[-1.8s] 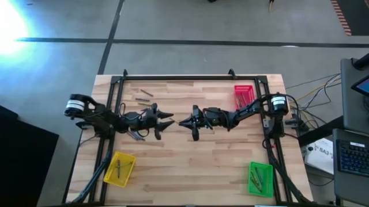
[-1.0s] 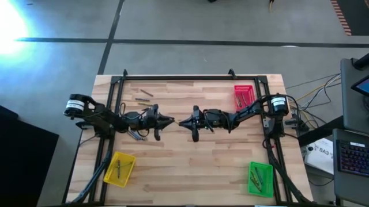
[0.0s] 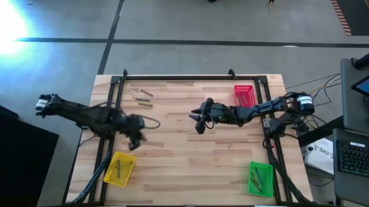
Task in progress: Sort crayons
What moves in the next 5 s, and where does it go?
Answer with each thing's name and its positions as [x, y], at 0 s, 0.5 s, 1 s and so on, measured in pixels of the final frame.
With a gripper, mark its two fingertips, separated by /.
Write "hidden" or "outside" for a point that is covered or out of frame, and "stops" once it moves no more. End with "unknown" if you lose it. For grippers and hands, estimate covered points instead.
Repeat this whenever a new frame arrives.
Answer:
yellow-green crayon: [145, 105] [145, 105] [145, 105] [145, 105] [145, 105] [145, 105] [145, 105] [145, 105] [145, 104] [145, 104] [158, 111]
robot's left gripper: [143, 138]/[143, 138] [126, 158]/[126, 160] [134, 141]/[135, 148] [139, 123]/[141, 129] [142, 122]/[145, 127] [140, 117]/[143, 122] [139, 115]/[142, 120] [139, 114]/[142, 119] [139, 113]/[142, 118] [139, 113]/[142, 117] [139, 116]/[142, 121]
robot's right gripper: [190, 115]/[191, 112] [191, 116]/[192, 112] [190, 116]/[192, 112] [183, 118]/[185, 114] [170, 101]/[173, 98] [161, 97]/[164, 94] [151, 102]/[153, 99] [151, 105]/[152, 102] [153, 105]/[154, 104] [153, 106]/[153, 106] [165, 112]/[165, 112]

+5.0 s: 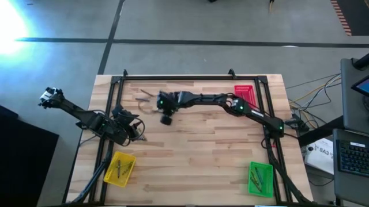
robot's left gripper: [139, 116]/[142, 121] [141, 121]/[144, 126] [145, 122]/[147, 127] [148, 119]/[151, 124] [148, 118]/[151, 123] [148, 118]/[151, 123] [148, 110]/[151, 114] [143, 98]/[146, 101] [144, 99]/[145, 102] [145, 101]/[146, 103] [149, 100]/[149, 100]
robot's right gripper: [165, 112]/[165, 112] [191, 130]/[191, 129] [235, 145]/[235, 145] [265, 160]/[265, 160] [267, 173]/[267, 173] [258, 174]/[262, 169] [233, 163]/[235, 155] [226, 150]/[229, 143] [227, 151]/[230, 144] [227, 151]/[231, 144] [223, 145]/[227, 139]

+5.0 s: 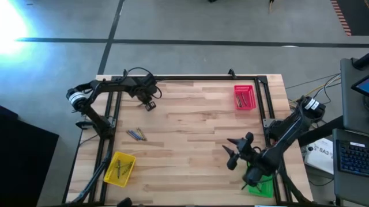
gray crayon: [143, 103] [168, 110] [180, 120] [178, 126] [167, 139] hidden [126, 162] stops
robot's left gripper: [149, 100]/[149, 100] [172, 106]/[172, 106] [183, 116]/[183, 116] [183, 119]/[183, 119] [164, 139]/[164, 139] [132, 155]/[132, 156] [135, 147]/[135, 151] [145, 114]/[147, 117] [148, 96]/[151, 99] [150, 92]/[151, 97] [148, 89]/[149, 93]
robot's right gripper: [223, 145]/[227, 139] [206, 143]/[208, 137] [189, 129]/[192, 124] [180, 127]/[183, 121] [185, 128]/[187, 122] [188, 127]/[190, 121] [188, 124]/[191, 118] [187, 124]/[190, 119] [188, 125]/[191, 119] [191, 125]/[193, 119] [193, 126]/[196, 120]

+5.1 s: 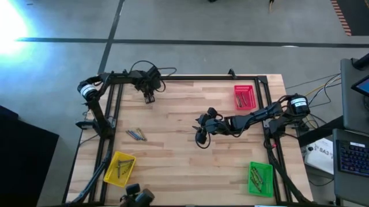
brown crayon: hidden hidden hidden [176, 107] [177, 113] [182, 120] [188, 126] [194, 128] [232, 137] [246, 163] [236, 188]
robot's left gripper: [148, 91]/[149, 94] [149, 92]/[150, 92] [160, 93]/[160, 93] [176, 103]/[176, 103] [178, 111]/[178, 111] [187, 120]/[187, 120] [189, 124]/[189, 124] [187, 129]/[186, 131] [184, 123]/[183, 127] [176, 115]/[176, 118] [177, 117]/[177, 120]
robot's right gripper: [193, 126]/[195, 120] [193, 126]/[195, 120] [192, 130]/[194, 124] [192, 129]/[194, 124] [186, 127]/[189, 122] [182, 130]/[184, 124] [183, 128]/[183, 126] [192, 130]/[192, 129] [229, 141]/[230, 140] [247, 169]/[247, 168] [257, 181]/[258, 180]

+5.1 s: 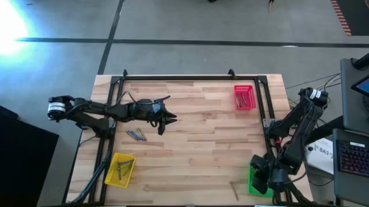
brown crayon: [235, 191] [223, 194] hidden hidden hidden hidden hidden hidden [255, 178] stops
robot's left gripper: [177, 117]/[177, 120] [176, 114]/[177, 117] [176, 115]/[177, 118] [177, 115]/[177, 119] [179, 112]/[179, 116] [177, 115]/[177, 118] [174, 122]/[175, 125] [175, 122]/[175, 125] [166, 127]/[167, 130] [150, 128]/[151, 131] [137, 127]/[141, 129]
robot's right gripper: [254, 180]/[255, 178] [230, 177]/[233, 173] [215, 194]/[219, 190] [220, 192]/[221, 191] [229, 179]/[229, 179] [259, 176]/[259, 176] [257, 174]/[261, 172] [237, 153]/[243, 148] [228, 132]/[234, 127] [203, 126]/[206, 121] [200, 111]/[204, 106]

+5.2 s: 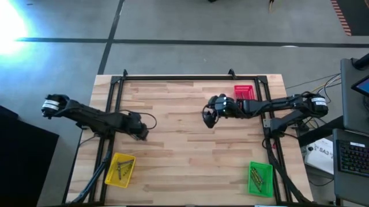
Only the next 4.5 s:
robot's left gripper: [134, 127]/[141, 131] [139, 128]/[146, 132] [148, 125]/[149, 131] [147, 131]/[147, 136] [146, 136]/[146, 141] [149, 136]/[149, 138] [153, 129]/[153, 129] [159, 143]/[159, 146] [157, 158]/[159, 164] [159, 159]/[159, 162]
robot's right gripper: [202, 112]/[206, 107] [202, 112]/[206, 107] [202, 112]/[206, 107] [203, 113]/[207, 107] [203, 113]/[207, 108] [204, 113]/[207, 108] [200, 106]/[204, 100] [198, 102]/[202, 96] stops

